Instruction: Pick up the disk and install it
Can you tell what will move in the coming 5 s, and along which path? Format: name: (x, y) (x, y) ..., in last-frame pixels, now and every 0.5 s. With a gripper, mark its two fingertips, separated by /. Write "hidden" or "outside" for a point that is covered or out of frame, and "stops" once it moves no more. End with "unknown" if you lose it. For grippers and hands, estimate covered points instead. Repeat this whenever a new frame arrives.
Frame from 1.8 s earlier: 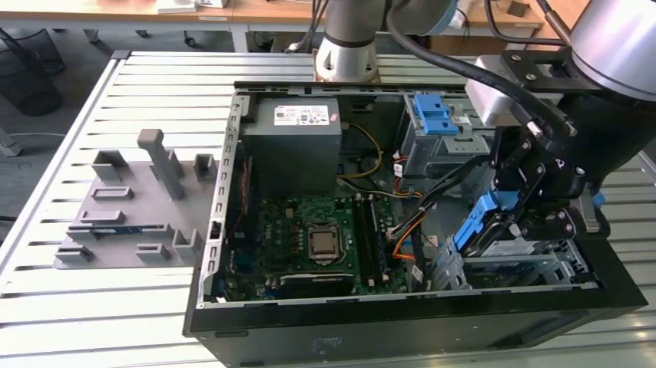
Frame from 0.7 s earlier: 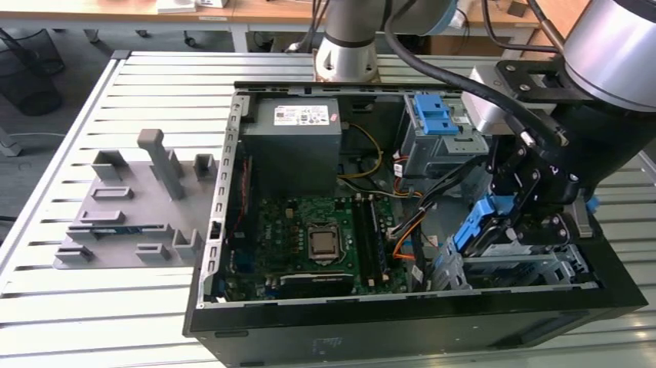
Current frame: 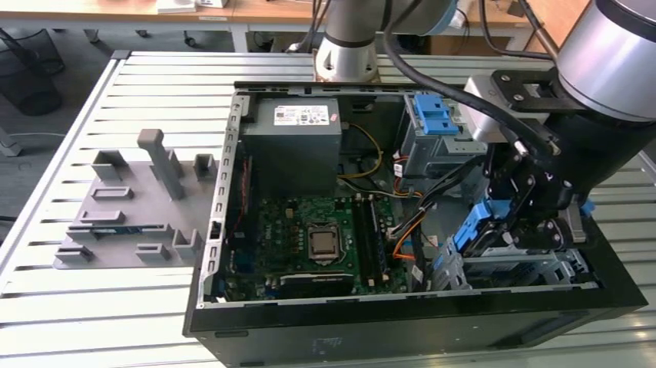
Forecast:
hard disk in blue caddy: (515, 234) (514, 235) (496, 252) stops
gripper: (487, 219)/(496, 241) (486, 221)/(495, 243) (485, 217)/(497, 247) (484, 215)/(498, 248) (487, 223)/(494, 240) (490, 231)/(491, 233) (490, 232)/(490, 232) (490, 232)/(490, 232) (490, 232)/(490, 232) (497, 232)/(497, 232) (512, 231)/(513, 232)

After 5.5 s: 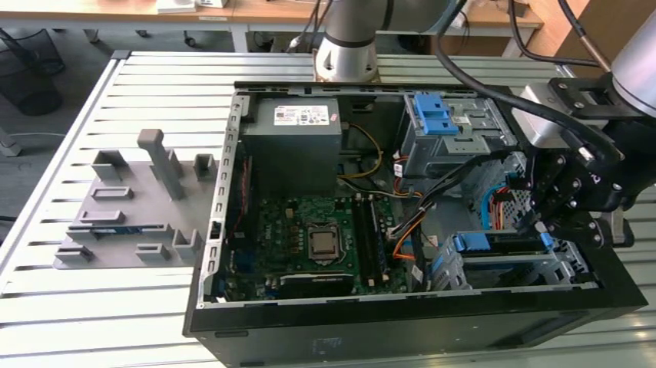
gripper: (527, 231)/(527, 231) (534, 230)/(535, 231) (536, 227)/(537, 228) (535, 221)/(535, 222) (533, 215)/(533, 215) (530, 208)/(531, 208) (528, 200)/(528, 201) (526, 192)/(526, 192) (526, 184)/(526, 185) (526, 179)/(526, 179) (525, 178)/(526, 178)

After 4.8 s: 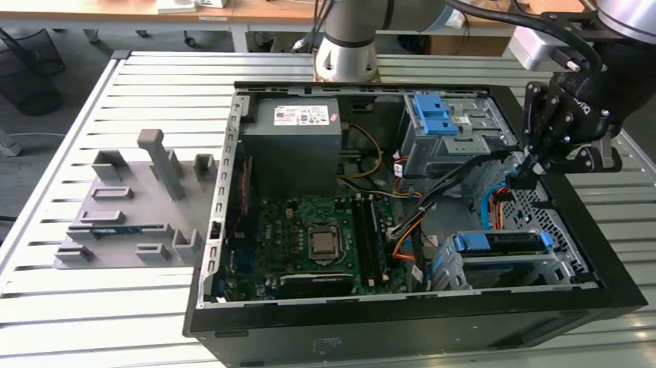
gripper: (525, 178)/(526, 178) (525, 178)/(526, 178) (522, 173)/(525, 178) (520, 172)/(526, 182) (518, 173)/(524, 182) (519, 177)/(525, 185) stops

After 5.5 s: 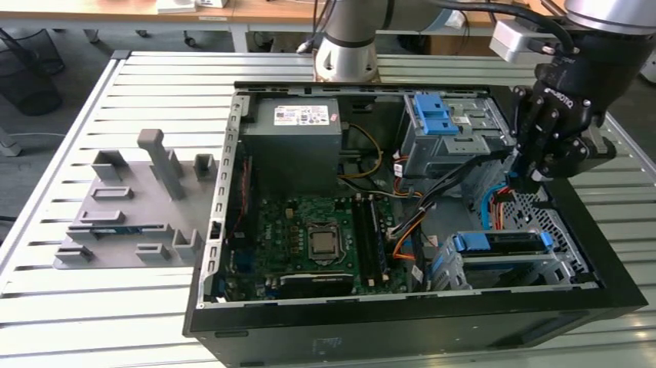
gripper: (517, 178)/(527, 191) (517, 179)/(526, 192) (517, 181)/(527, 193) (520, 183)/(530, 196) (521, 184)/(531, 197) (523, 188)/(529, 194) (524, 189)/(528, 193) (523, 188)/(527, 192) (525, 192)/(529, 197) (526, 197)/(529, 201) (521, 193)/(525, 198)

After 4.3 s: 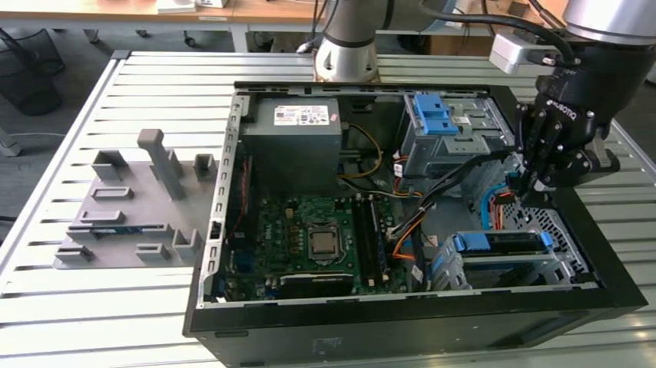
gripper: (526, 196)/(530, 200) (524, 196)/(527, 200) (519, 192)/(523, 197) (521, 198)/(524, 203) (524, 205)/(527, 210) (524, 207)/(528, 213) (525, 210)/(528, 216) (523, 212)/(526, 218) stops

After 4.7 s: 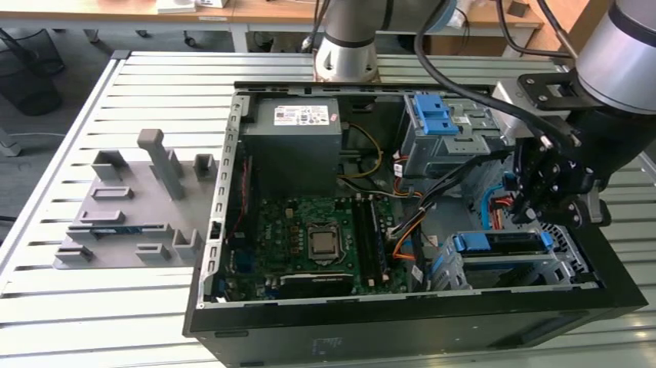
gripper: (519, 213)/(522, 219) (520, 216)/(523, 222) (521, 220)/(524, 226) (521, 222)/(524, 228) (522, 224)/(524, 230) (522, 225)/(525, 231) stops

